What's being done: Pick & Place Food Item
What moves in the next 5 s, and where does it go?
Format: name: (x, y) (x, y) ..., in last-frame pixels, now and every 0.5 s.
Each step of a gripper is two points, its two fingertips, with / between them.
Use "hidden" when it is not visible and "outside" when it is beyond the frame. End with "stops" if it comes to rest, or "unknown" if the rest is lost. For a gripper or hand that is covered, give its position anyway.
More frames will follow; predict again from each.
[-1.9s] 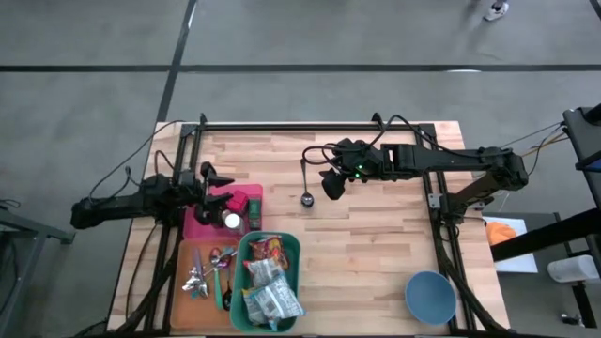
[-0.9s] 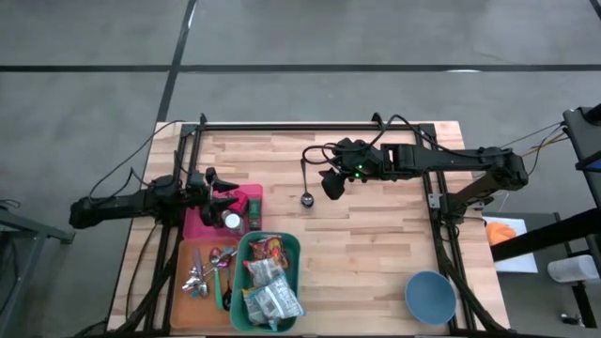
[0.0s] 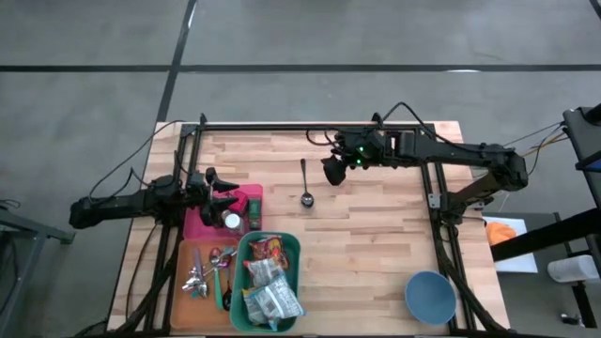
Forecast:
metal spoon: (306, 184) (306, 184) (306, 184) (306, 184) (306, 184) (306, 184) (302, 186) (297, 185) (294, 174) (294, 162) (293, 178)
robot's right gripper: (322, 161)/(330, 152) (313, 170)/(321, 166) (307, 185)/(315, 183) (308, 197)/(317, 197) (303, 203)/(311, 204) (306, 202)/(312, 203) (309, 202)/(310, 203) (308, 202)/(308, 202) (305, 189)/(305, 189) (305, 177)/(305, 177) (305, 188)/(305, 188)

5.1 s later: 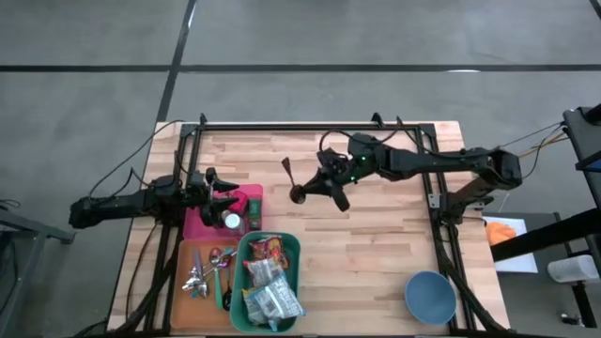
metal spoon: (293, 182) (260, 219) (218, 251) (210, 257) (206, 257) (205, 253) (194, 268) stops
robot's right gripper: (303, 191)/(303, 191) (273, 220)/(273, 220) (237, 246)/(237, 246) (226, 255)/(226, 255) (227, 255)/(227, 255) (226, 253)/(226, 253) (226, 257)/(226, 250) (223, 254)/(223, 248) (223, 245)/(222, 237) (237, 236)/(235, 227) (250, 230)/(247, 221)

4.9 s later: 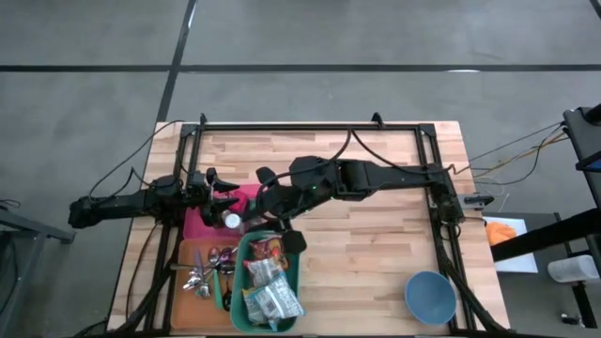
robot's right gripper: (249, 230)/(245, 222) (256, 220)/(253, 211) (314, 207)/(311, 200) (356, 197)/(354, 190) (377, 196)/(375, 190) (381, 200)/(380, 194) (382, 204)/(381, 198) stops

